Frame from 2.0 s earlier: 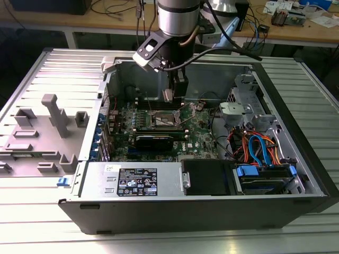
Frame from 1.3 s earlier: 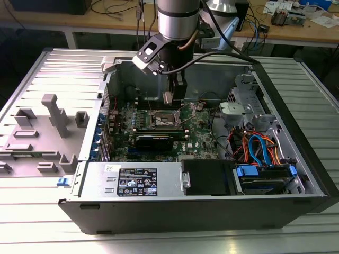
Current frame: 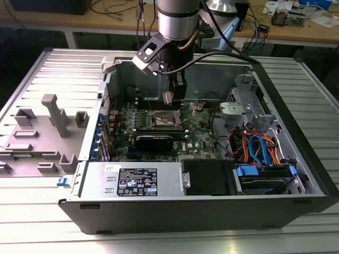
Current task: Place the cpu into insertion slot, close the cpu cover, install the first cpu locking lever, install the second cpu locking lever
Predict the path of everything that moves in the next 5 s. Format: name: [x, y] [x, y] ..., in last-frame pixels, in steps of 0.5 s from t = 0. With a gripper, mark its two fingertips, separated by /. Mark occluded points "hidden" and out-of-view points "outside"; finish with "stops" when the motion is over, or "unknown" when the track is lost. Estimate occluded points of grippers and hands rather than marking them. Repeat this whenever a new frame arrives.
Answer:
silver cpu chip: [167, 98] [167, 98] [167, 98] [167, 99] [167, 100] [167, 101] [167, 102] [167, 102] [167, 103] [166, 104] [165, 105]
gripper: [175, 105]/[173, 93] [175, 105]/[173, 93] [175, 105]/[173, 93] [175, 106]/[173, 94] [175, 107]/[173, 96] [175, 108]/[173, 97] [175, 109]/[172, 98] [175, 109]/[172, 98] [175, 110]/[172, 98] [173, 111]/[172, 100] [170, 112]/[169, 101]

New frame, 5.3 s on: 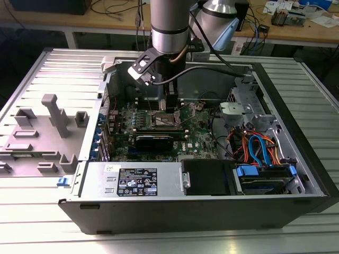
silver cpu chip: [164, 105] [164, 105] [164, 107] [163, 109] [163, 111] [163, 113] [163, 114] [163, 115] stops
gripper: [170, 112]/[168, 101] [170, 112]/[168, 102] [169, 114]/[168, 103] [167, 116]/[166, 105] [166, 118]/[165, 107] [166, 119]/[165, 109] [165, 121]/[165, 110] [165, 123]/[165, 112] stops

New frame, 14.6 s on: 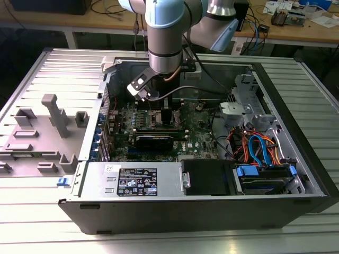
gripper: [166, 125]/[165, 113] [166, 123]/[165, 112] [166, 120]/[165, 112] [166, 117]/[166, 115] [166, 116]/[166, 116] [166, 116]/[166, 116] [166, 116]/[166, 116] [166, 113]/[166, 113] [167, 113]/[167, 113] [167, 110]/[167, 110] [167, 109]/[167, 109]

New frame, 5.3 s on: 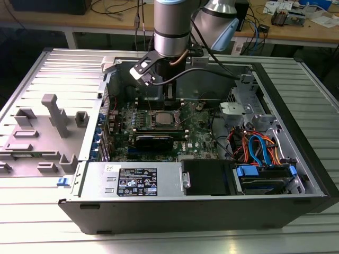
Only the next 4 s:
gripper: [168, 110]/[168, 109] [169, 110]/[169, 109] [170, 109]/[170, 108] [174, 109]/[174, 109] [175, 108]/[175, 108] [175, 106]/[175, 106] [177, 105]/[177, 105] [180, 105]/[180, 105] [181, 104]/[181, 104]

